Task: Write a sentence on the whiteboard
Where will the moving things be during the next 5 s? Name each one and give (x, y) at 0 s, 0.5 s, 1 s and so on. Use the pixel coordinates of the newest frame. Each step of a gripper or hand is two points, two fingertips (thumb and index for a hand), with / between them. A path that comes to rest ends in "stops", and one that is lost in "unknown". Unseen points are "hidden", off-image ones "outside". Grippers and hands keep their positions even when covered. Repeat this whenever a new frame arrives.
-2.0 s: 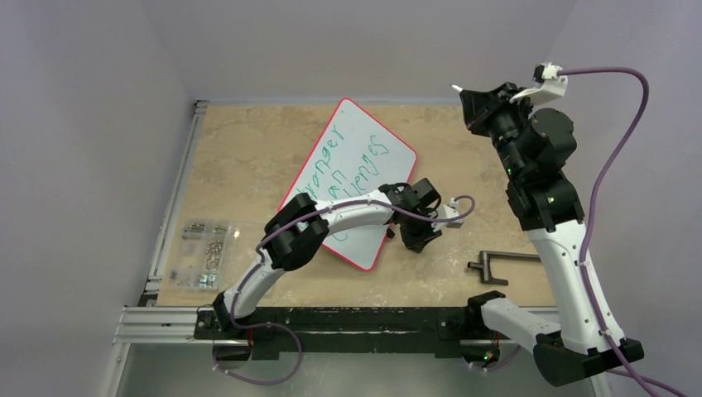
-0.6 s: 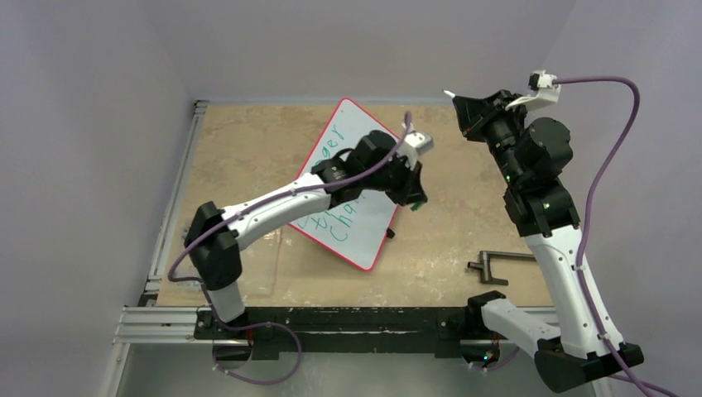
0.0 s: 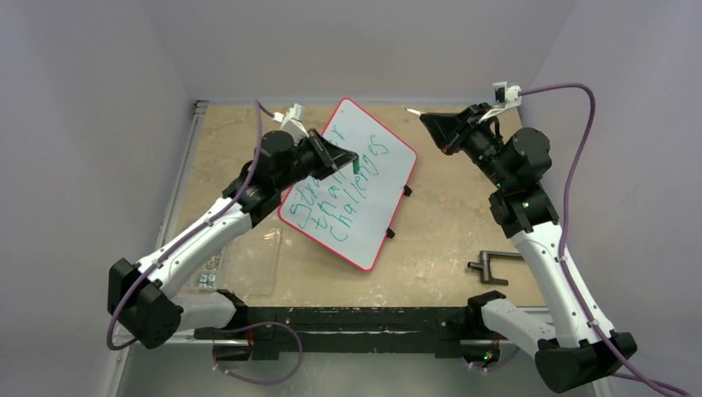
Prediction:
white marker pen: (428, 118) (368, 149) (334, 169) (331, 169) (330, 169) (325, 169) (318, 172) (312, 172) (302, 157) (302, 147) (314, 146)
green marker cap: (355, 166) (305, 163) (305, 165) (304, 165) (303, 164) (300, 164) (296, 166) (293, 164) (282, 148) (280, 145) (295, 138)
robot's left gripper: (356, 156)/(356, 156) (300, 157)/(300, 157) (300, 161)/(300, 161) (300, 162)/(300, 162) (299, 162)/(299, 162) (295, 163)/(295, 162) (292, 167)/(292, 166) (291, 166)/(291, 166) (283, 151)/(282, 151) (295, 148)/(295, 148) (300, 162)/(297, 145)
robot's right gripper: (423, 115)/(424, 115) (365, 148)/(365, 147) (329, 168)/(330, 168) (324, 169)/(324, 168) (324, 168)/(324, 167) (319, 166)/(320, 166) (309, 170)/(310, 169) (304, 168)/(305, 167) (291, 151)/(292, 151) (287, 146)/(288, 146) (304, 141)/(305, 141)

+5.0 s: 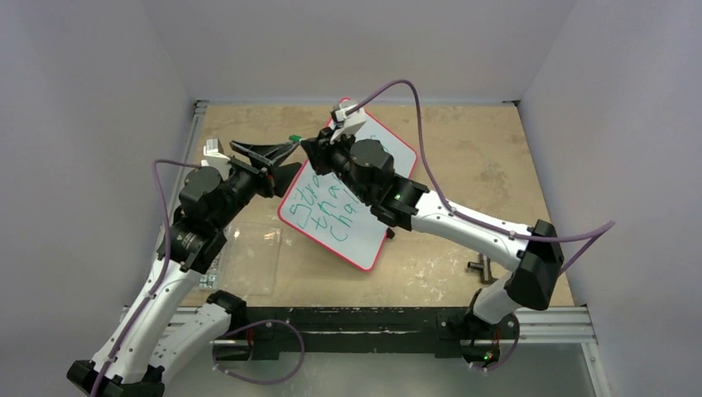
red-framed whiteboard: (350, 184) (350, 184) (350, 184) (350, 184) (350, 184) (350, 184) (350, 184) (350, 186) (350, 199) (350, 212) (350, 226)
white marker pen: (314, 146) (385, 161) hidden hidden (437, 247) stops
green marker cap: (295, 138) (375, 150) hidden hidden hidden hidden hidden hidden hidden hidden hidden
robot's left gripper: (300, 162)/(296, 145) (280, 162)/(290, 144) (266, 166)/(288, 154) (262, 172)/(289, 162) (253, 172)/(281, 161) (231, 175)/(261, 165) (223, 178)/(253, 174) (226, 188)/(256, 184) stops
robot's right gripper: (305, 141)/(306, 140) (381, 156)/(383, 156) (420, 201)/(421, 201) (420, 211)/(432, 214) (407, 209)/(436, 214) (399, 174)/(432, 179) (405, 155)/(439, 161) (440, 157)/(471, 171) (455, 180)/(485, 189) (457, 171)/(487, 179) (458, 170)/(488, 178)

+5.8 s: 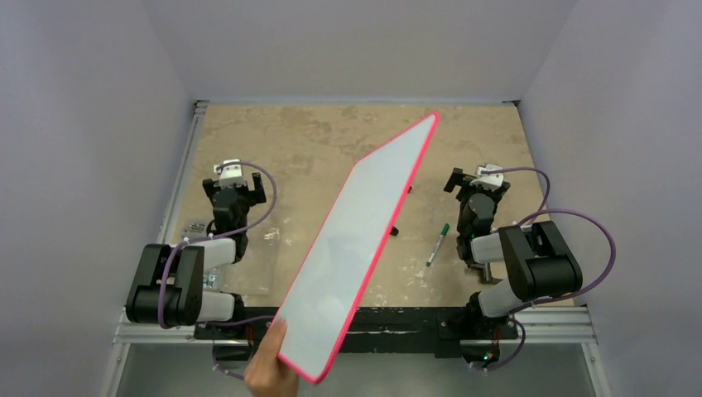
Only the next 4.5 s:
red-framed whiteboard: (350, 248) (351, 239) (352, 229) (353, 220) (354, 211) (355, 202) (356, 193) (357, 184) (358, 174) (359, 169)
white marker pen: (437, 247) (434, 249) (432, 251) (429, 253) (427, 255) (424, 258) (422, 260) (420, 262) stops
green marker cap: (445, 229) (440, 231) (435, 234) (430, 236) (425, 238) (420, 241) (415, 243) (410, 245) (406, 248) (403, 249)
black whiteboard stand clip: (394, 230) (390, 231) (386, 231) (382, 231) (378, 231) (375, 232) (371, 232) (367, 232) (363, 232) (361, 232)
black whiteboard stand clip: (408, 189) (407, 191) (407, 193) (406, 195) (405, 197) (405, 199) (404, 202) (404, 204) stops
human hand: (282, 320)/(293, 343) (294, 323)/(305, 342) (306, 325)/(318, 341) (318, 327)/(330, 340) (330, 330)/(343, 339) (342, 332)/(355, 338) (354, 335)/(368, 336) (366, 337)/(380, 335) (378, 340)/(393, 334) (385, 341)/(400, 333)

